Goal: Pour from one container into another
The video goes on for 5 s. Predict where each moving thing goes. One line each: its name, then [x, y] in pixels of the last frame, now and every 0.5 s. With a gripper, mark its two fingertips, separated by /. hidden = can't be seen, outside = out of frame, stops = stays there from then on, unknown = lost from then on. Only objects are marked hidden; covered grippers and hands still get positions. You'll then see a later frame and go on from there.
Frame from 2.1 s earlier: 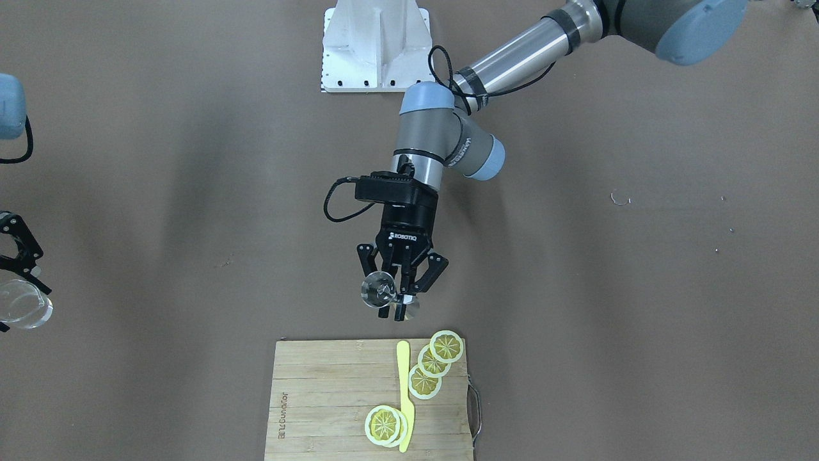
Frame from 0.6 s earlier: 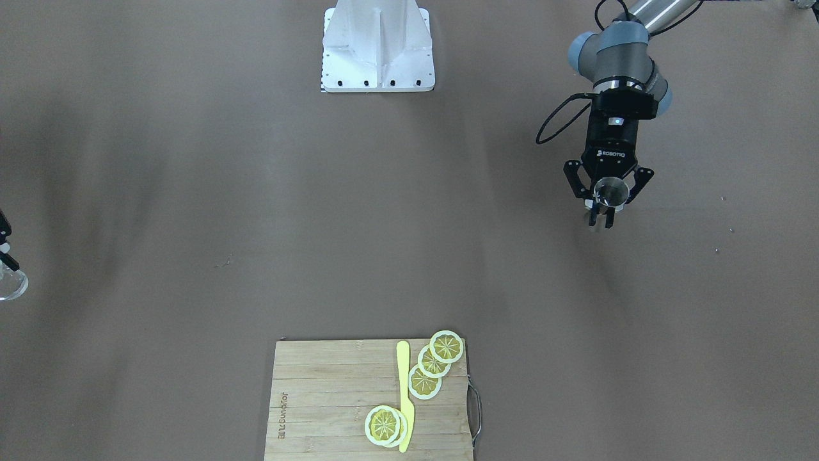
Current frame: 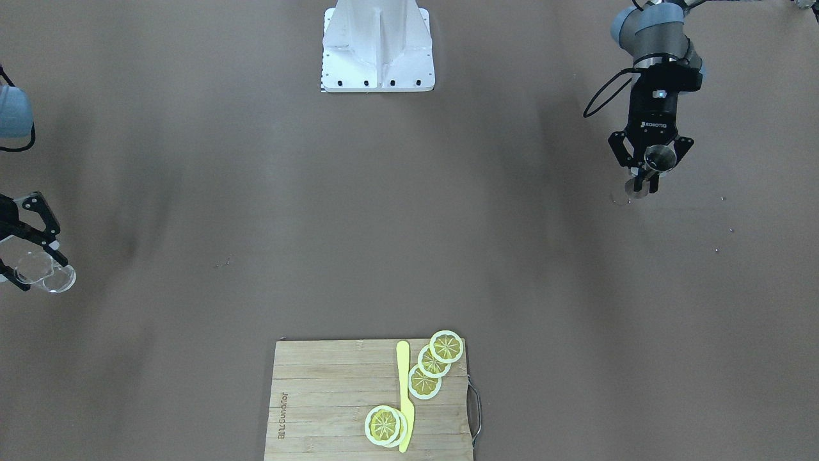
steel jigger: [650, 170] [669, 162] [688, 153] [695, 156] [691, 171] [689, 177] [686, 178] [684, 178] [680, 183] stops
clear glass cup: [45, 270] [78, 272] [111, 273] [128, 275] [132, 276] [135, 276] stops
robot's left gripper: [651, 194]/[638, 192] [679, 171]/[668, 170] [698, 169]/[687, 168] [703, 177]/[692, 177] [696, 196]/[686, 196] [691, 196]/[681, 196] [687, 196]/[677, 195] [688, 198]/[678, 198] [683, 202]/[673, 202] [682, 203]/[670, 203] [688, 201]/[662, 201]
robot's right gripper: [66, 265]/[33, 286] [100, 269]/[70, 288] [131, 271]/[104, 289] [150, 269]/[124, 286] [148, 272]/[122, 289] [152, 272]/[126, 289] [155, 271]/[130, 288] [161, 266]/[129, 289] [169, 259]/[126, 290] [165, 258]/[121, 290] [156, 256]/[112, 290]

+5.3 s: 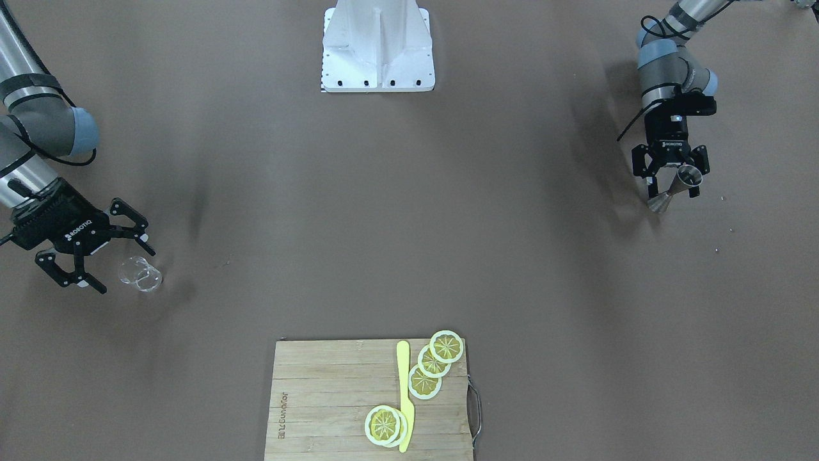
robot's left gripper: [692, 198]/[656, 198] [693, 195]/[652, 194] [706, 183]/[663, 182] [723, 164]/[677, 163] [719, 151]/[668, 147] [687, 170]/[631, 165] [651, 212]/[594, 205] [638, 259]/[579, 248] [673, 267]/[612, 260] [738, 261]/[672, 259] [780, 255]/[710, 252]
robot's right gripper: [154, 255]/[109, 289] [142, 255]/[96, 289] [89, 255]/[34, 286] [20, 251]/outside outside outside outside outside outside outside outside

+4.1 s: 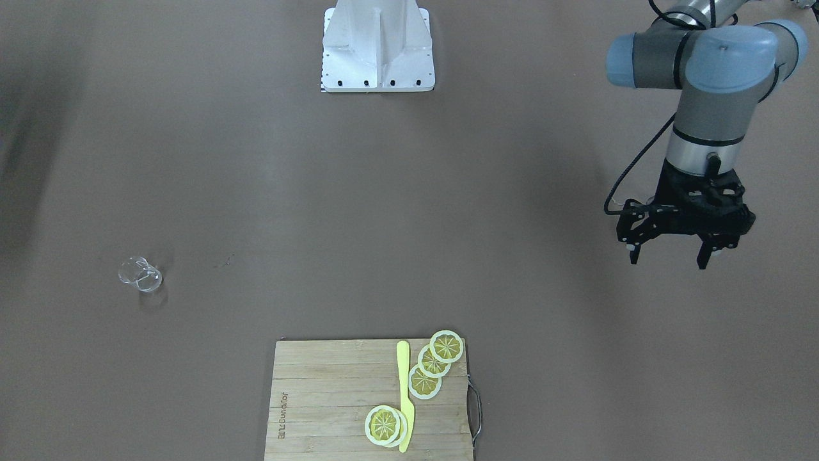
robot's left gripper: [698, 266]/[636, 262] [741, 258]/[676, 255] [800, 251]/[730, 247] outside/[805, 206] outside outside outside outside stops

